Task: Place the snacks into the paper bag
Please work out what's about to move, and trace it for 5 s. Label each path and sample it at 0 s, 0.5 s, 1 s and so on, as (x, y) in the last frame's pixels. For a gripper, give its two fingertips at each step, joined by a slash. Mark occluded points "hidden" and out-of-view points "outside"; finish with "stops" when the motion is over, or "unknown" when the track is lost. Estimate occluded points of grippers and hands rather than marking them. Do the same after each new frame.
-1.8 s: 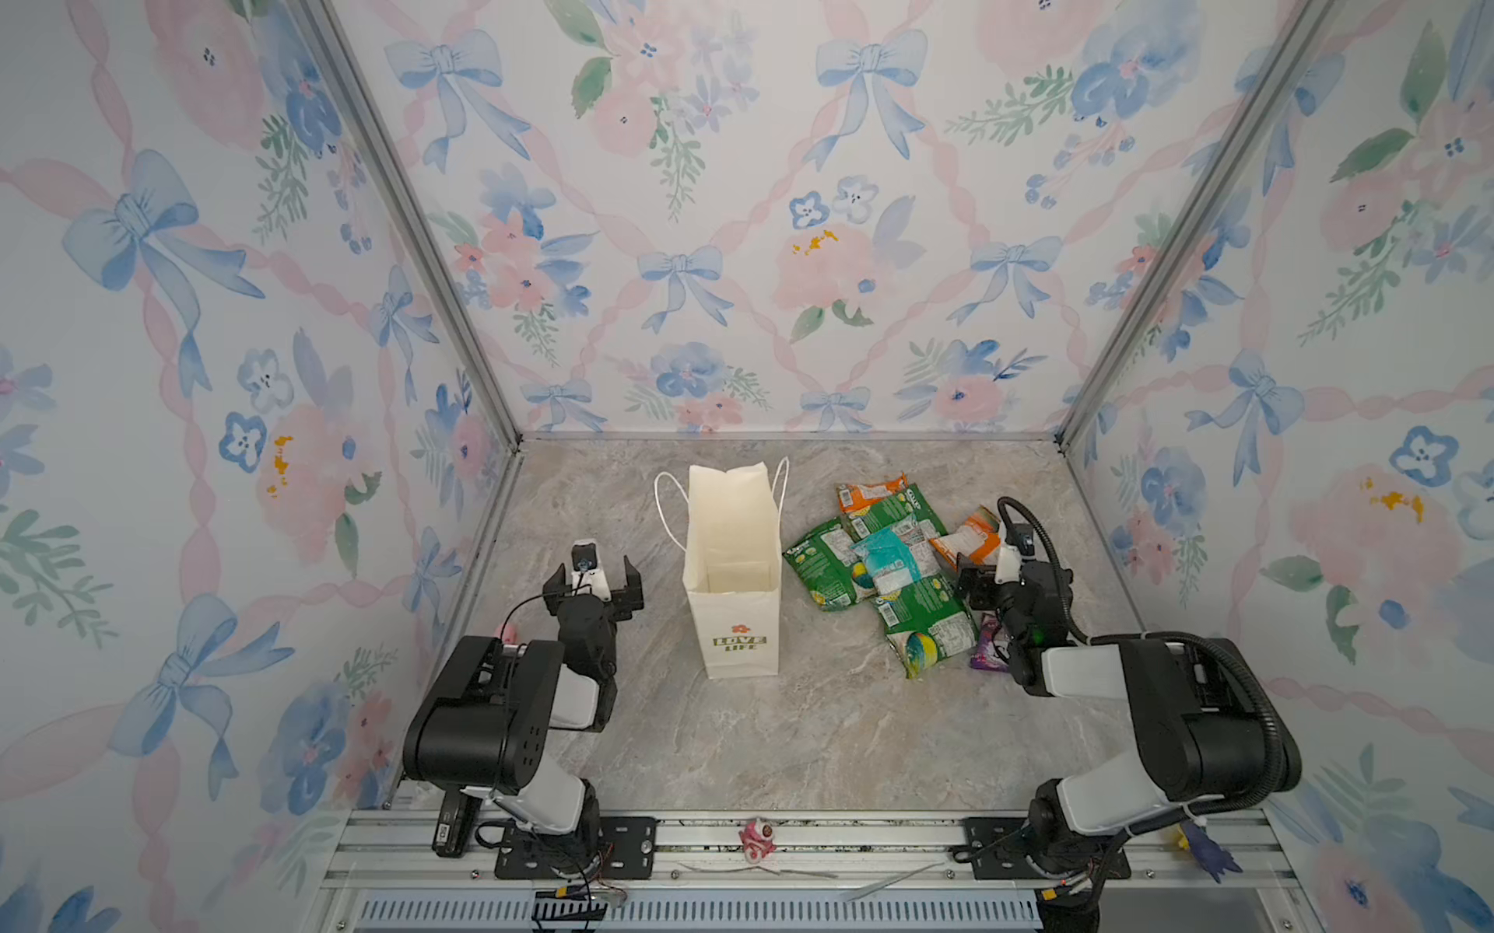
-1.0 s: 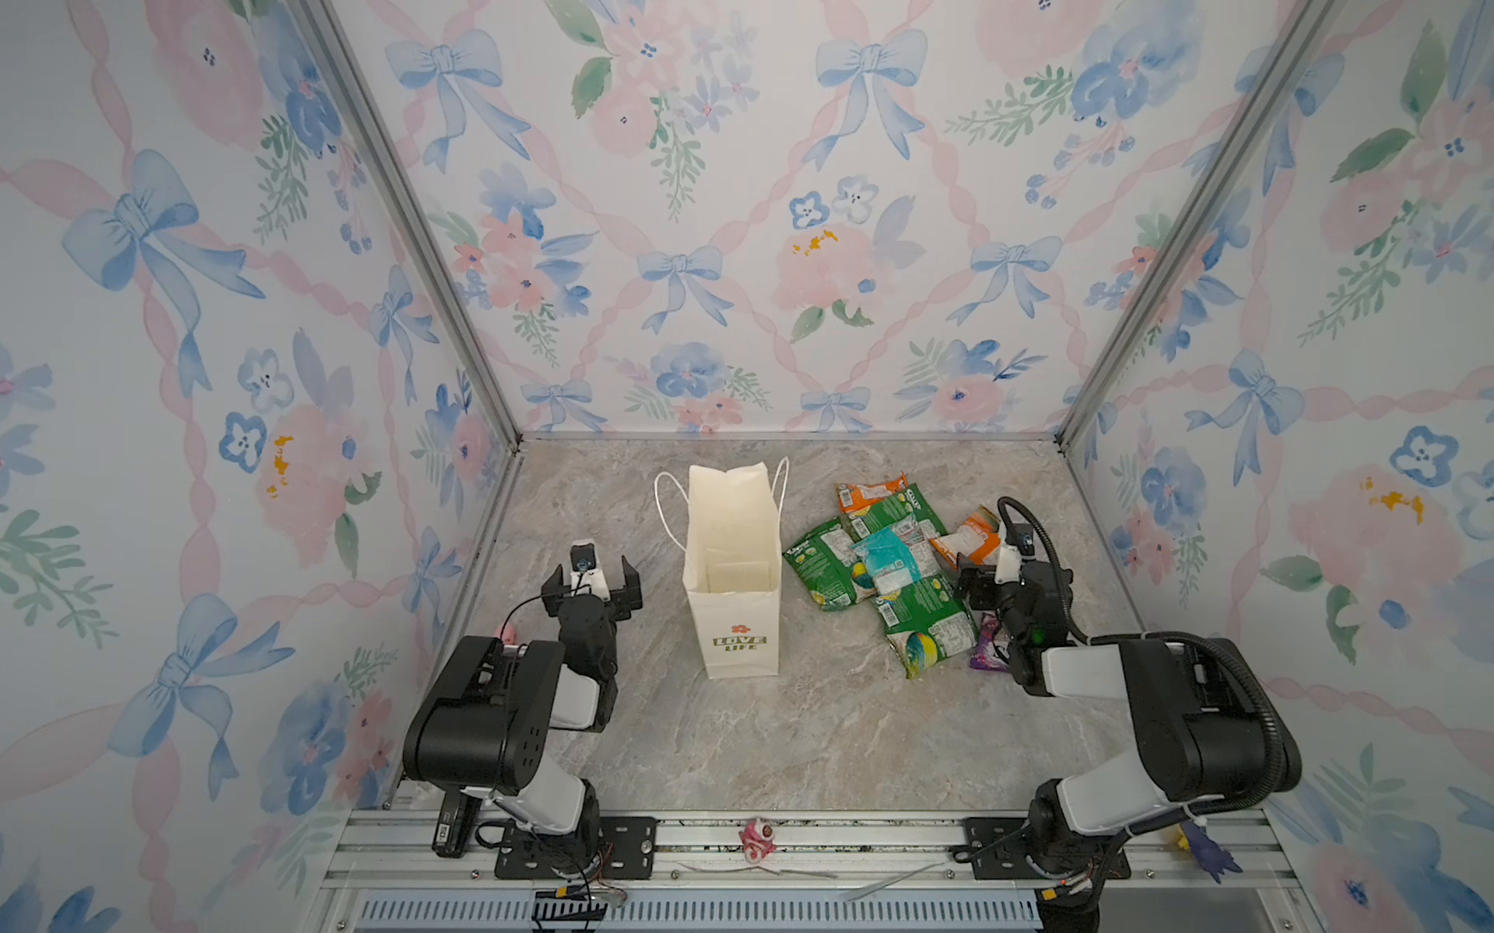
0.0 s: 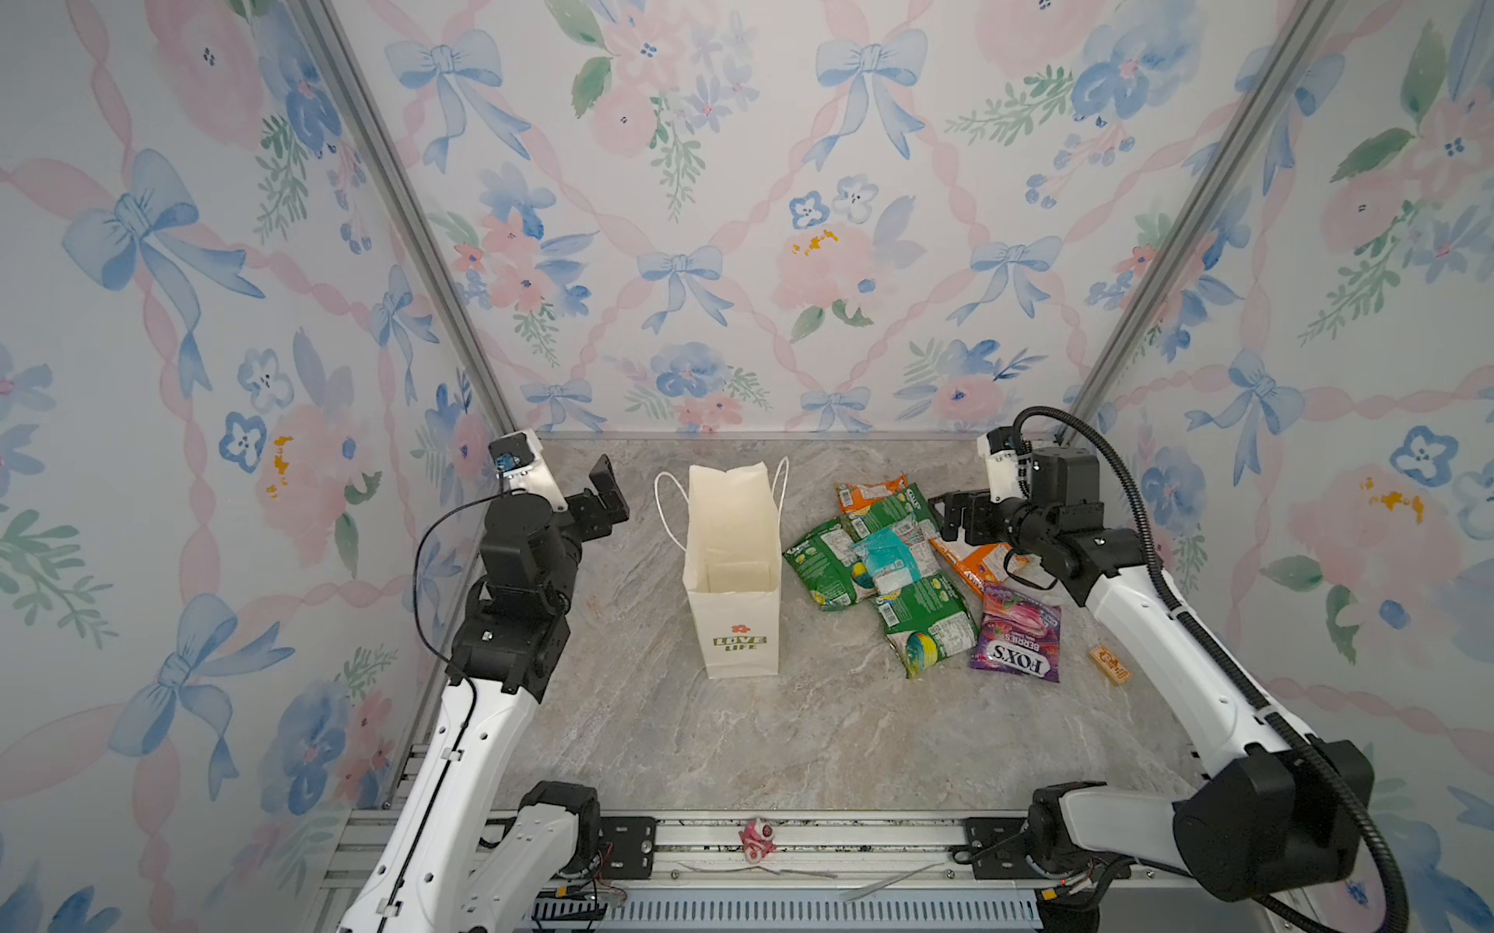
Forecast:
robot's left gripper: (538, 478)/(606, 460) (546, 456)/(615, 443) (622, 468)/(678, 462) (652, 500)/(703, 500) (656, 529)/(707, 526) (659, 549)/(711, 544) (654, 551)/(709, 544) (664, 549)/(703, 542) (674, 544)/(697, 540) (684, 541)/(691, 540) (689, 536)/(690, 536)
robot's right gripper: (929, 504)/(982, 498) (930, 512)/(981, 509) (929, 515)/(980, 515) (918, 519)/(969, 521) (911, 518)/(962, 522) stops

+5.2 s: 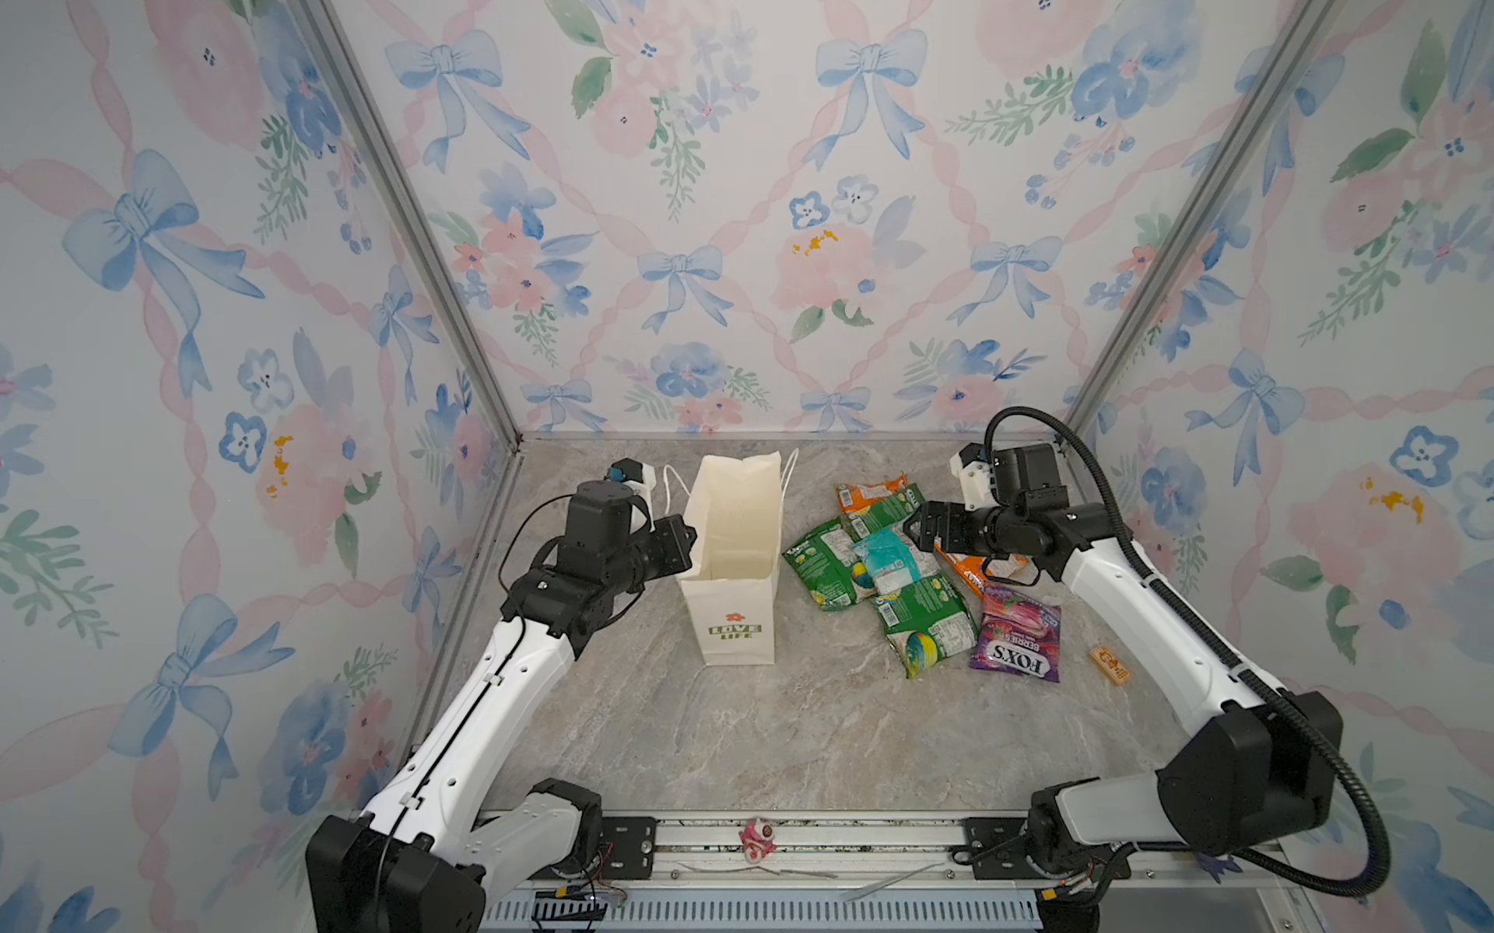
robot's right gripper: (904, 528)/(955, 533) (884, 554)/(935, 555) (872, 598)/(928, 588) (867, 635)/(923, 619) (878, 641)/(932, 623) (883, 642)/(937, 624) (880, 637)/(934, 621) (886, 628)/(933, 615) (898, 625)/(922, 618) (913, 619)/(916, 618) (919, 598)/(921, 598)

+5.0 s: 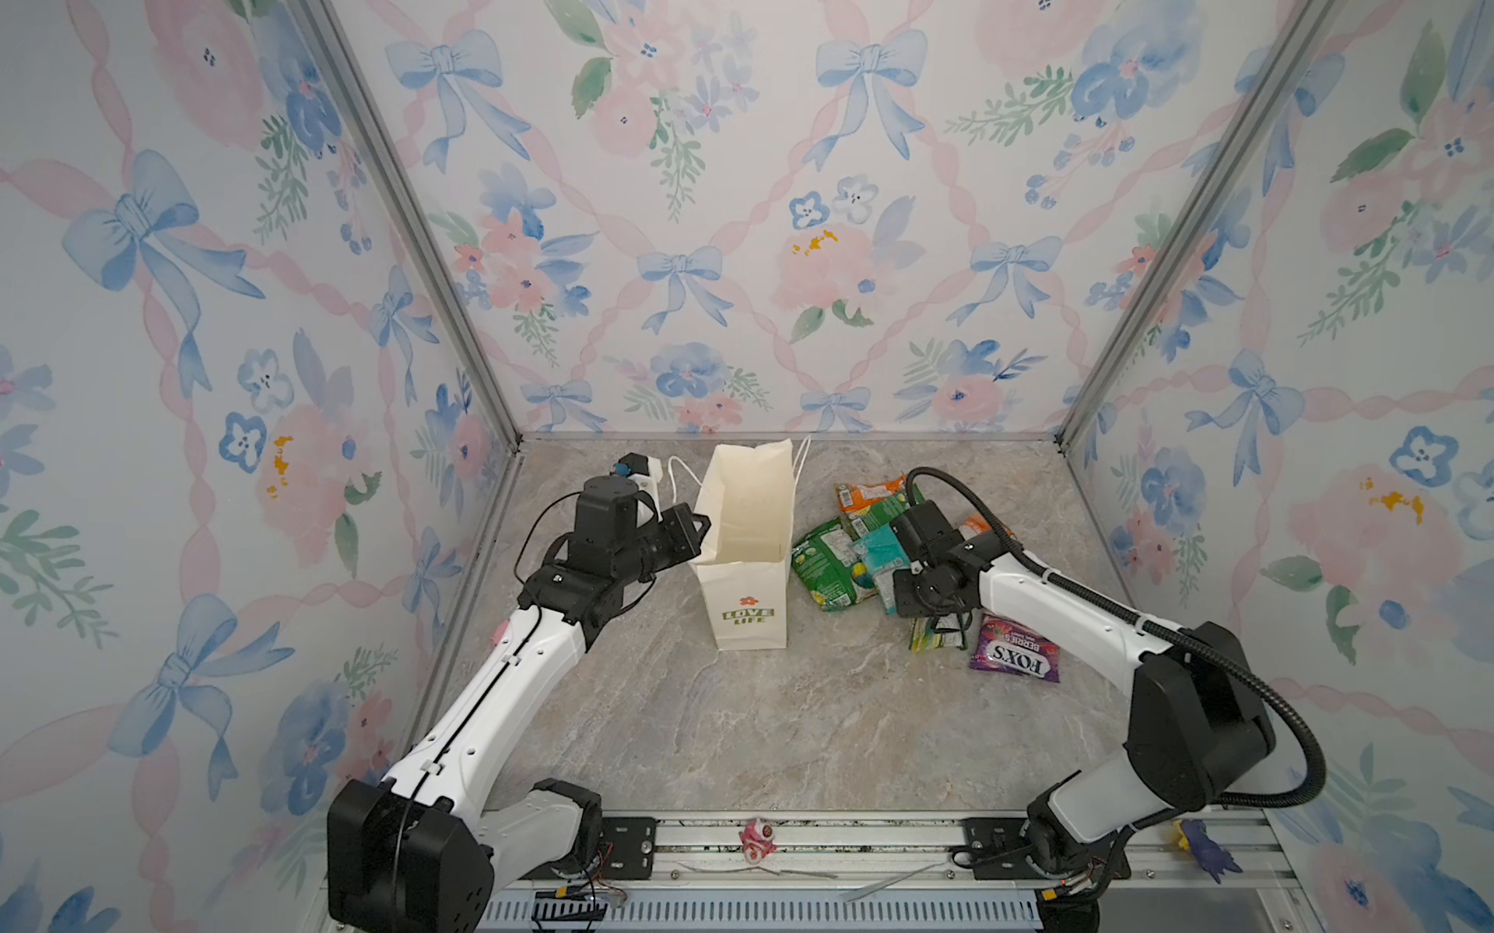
green and yellow snack packet: (936, 609) (934, 573) (938, 475) (878, 404) (769, 405) (753, 458) (765, 471) (757, 502) stops
robot's right gripper: (917, 600)/(920, 600) (927, 564)/(930, 565) (943, 463)/(945, 464) (884, 384)/(885, 384) (761, 400)/(763, 399) (746, 449)/(749, 448) (764, 463)/(767, 462) (746, 494)/(749, 492) stops

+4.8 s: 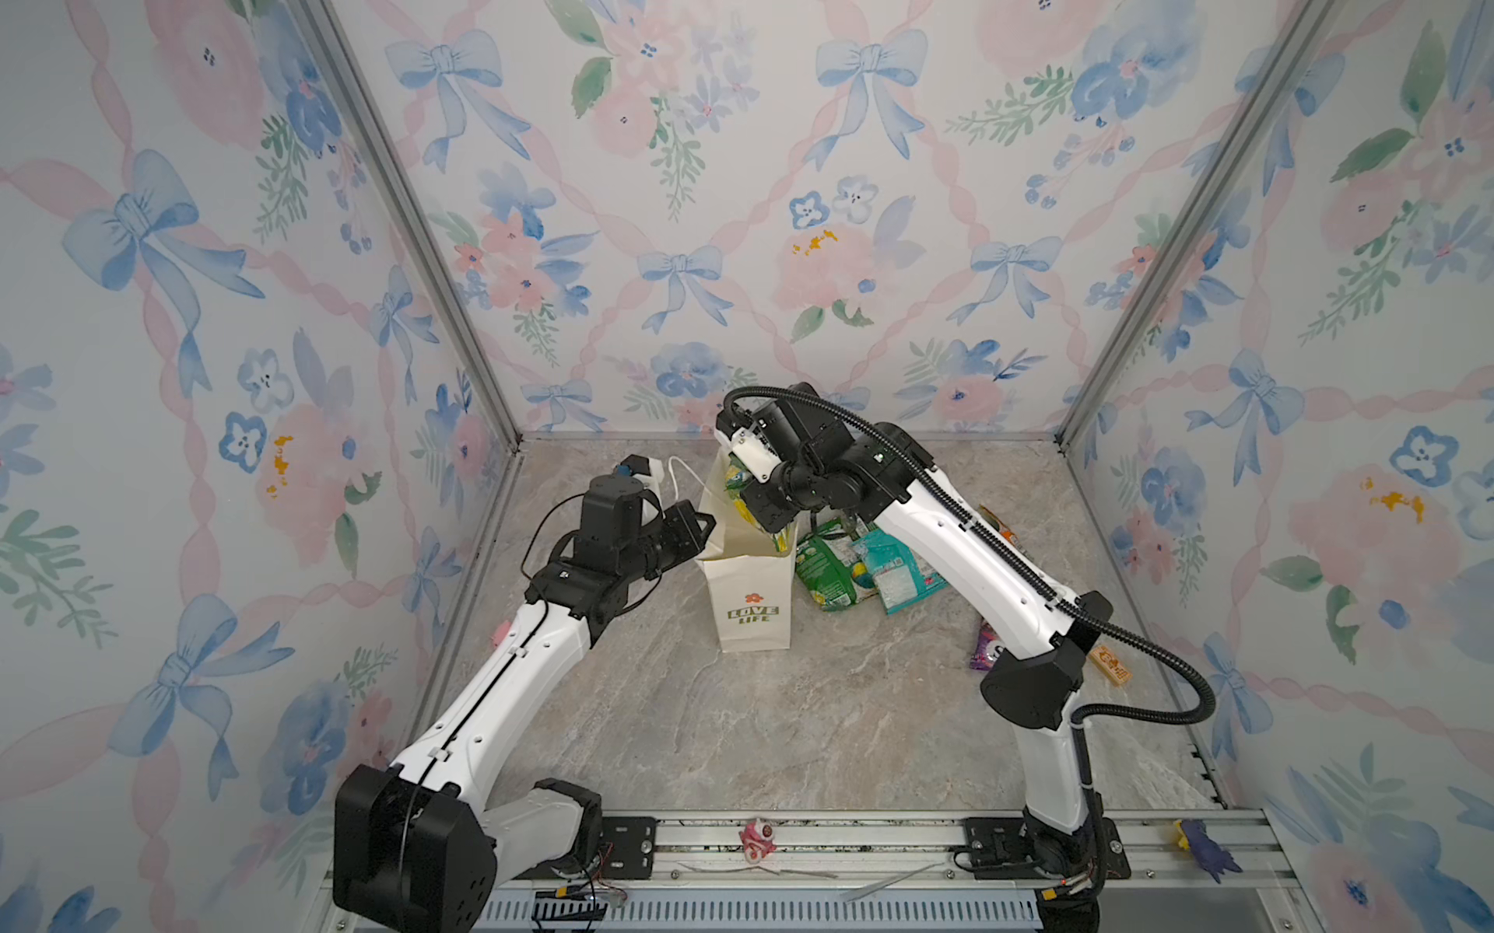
green and yellow snack packet: (756, 501) (754, 512) (753, 529) (752, 545) stops
robot's right gripper: (750, 494)/(752, 492) (745, 506)/(753, 498) (749, 510)/(761, 496) (742, 521)/(765, 495) (775, 518)/(815, 474) (860, 522)/(917, 483) (857, 559)/(912, 531) (833, 565)/(885, 541) (816, 583)/(865, 557) (806, 589)/(853, 563) (798, 588)/(843, 561)

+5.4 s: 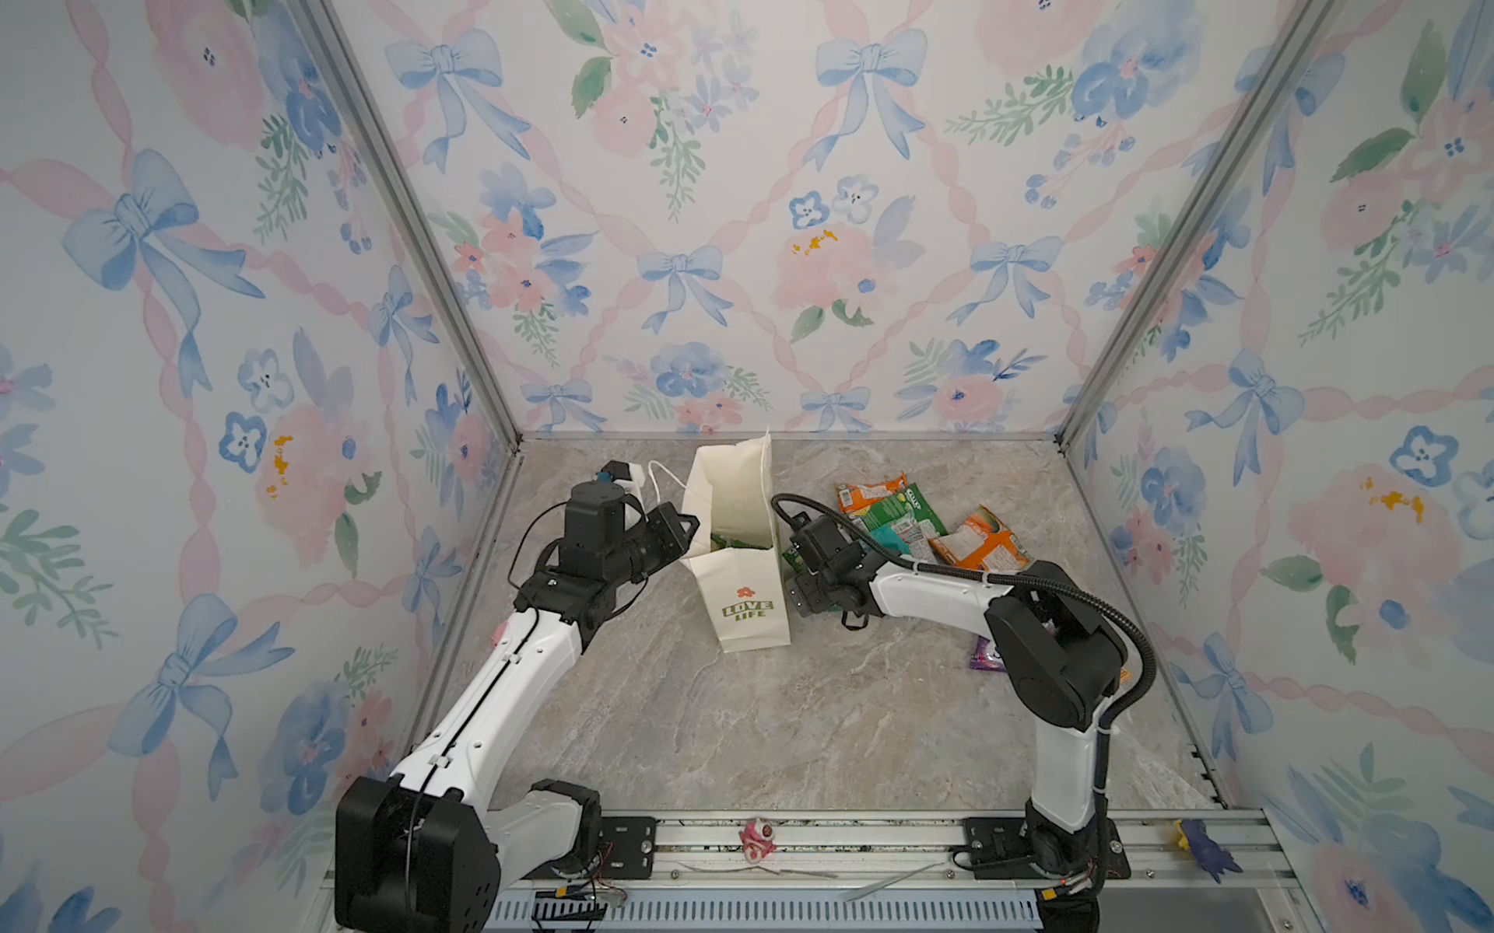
green and yellow snack packet: (822, 562) (819, 560) (820, 559) (824, 556) (831, 554) (835, 549) (840, 538) (846, 522) (855, 491) (865, 433) (838, 399)
robot's right gripper: (799, 589)/(844, 563) (803, 584)/(848, 559) (806, 580)/(850, 559) (815, 574)/(844, 562) (822, 568)/(841, 562) (830, 561)/(839, 560) (837, 555)/(844, 554) (844, 525)/(849, 525) (850, 491)/(855, 490) (872, 428)/(878, 426) (837, 418)/(842, 412)

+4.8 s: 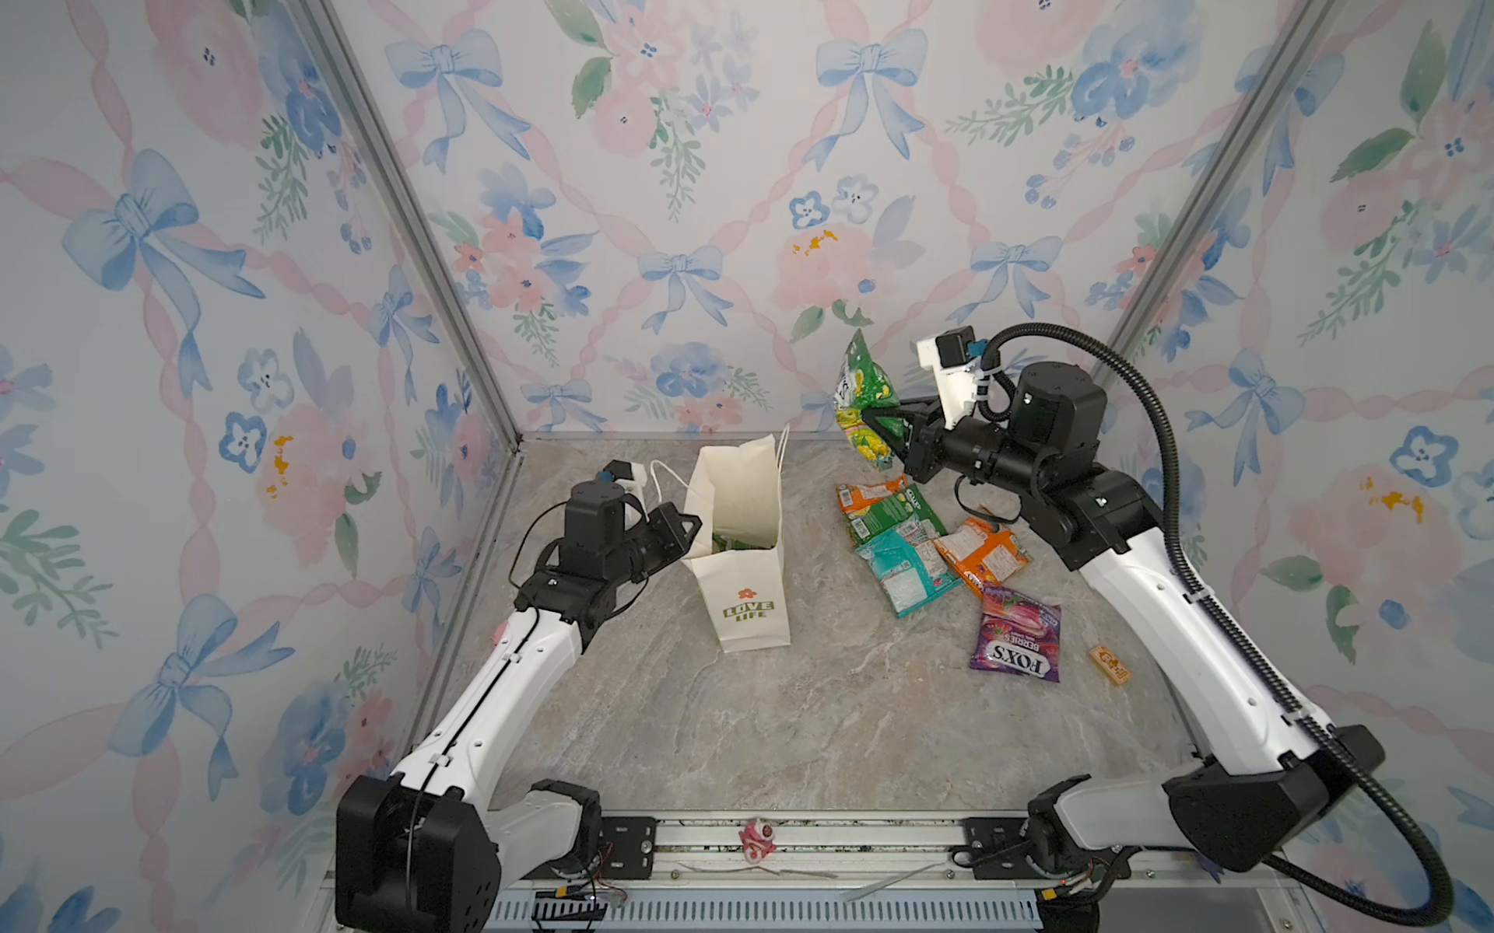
green and yellow snack packet: (868, 401) (791, 397) (717, 441) (724, 463) (730, 482) (742, 497) (750, 507) (753, 512) (754, 515) (766, 534) (763, 546)
robot's right gripper: (865, 414)/(870, 410) (793, 421)/(797, 413) (724, 459)/(726, 452) (733, 478)/(734, 470) (739, 490)/(741, 483) (746, 504)/(748, 498) (749, 513)/(752, 506) (752, 517)/(755, 510) (752, 518)/(754, 510) (750, 527)/(757, 506) (744, 533)/(754, 506)

